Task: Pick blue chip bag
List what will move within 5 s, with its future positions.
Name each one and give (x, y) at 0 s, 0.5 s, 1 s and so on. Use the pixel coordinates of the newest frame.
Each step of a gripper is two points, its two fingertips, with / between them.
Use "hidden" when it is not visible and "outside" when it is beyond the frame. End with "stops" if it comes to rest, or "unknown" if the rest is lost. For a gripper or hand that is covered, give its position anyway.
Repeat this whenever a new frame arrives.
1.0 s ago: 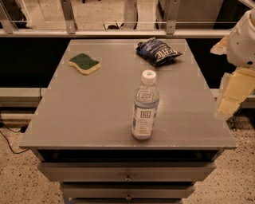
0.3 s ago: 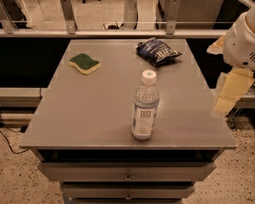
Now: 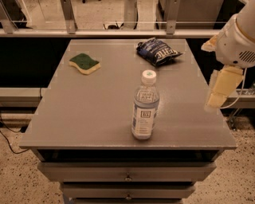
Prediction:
blue chip bag: (158, 52) (158, 52) (158, 52) (158, 52) (158, 52) (158, 52) (158, 52) (158, 52) (158, 52) (154, 50) (152, 50)
robot gripper: (210, 110)/(202, 48) (192, 98)/(191, 42) (175, 86)/(180, 35) (162, 79)/(173, 32) (154, 73)/(170, 31) (155, 69)/(173, 32) (155, 66)/(175, 33) (154, 65)/(172, 37) (152, 65)/(166, 42) (152, 62)/(158, 50) (155, 56)/(158, 50)

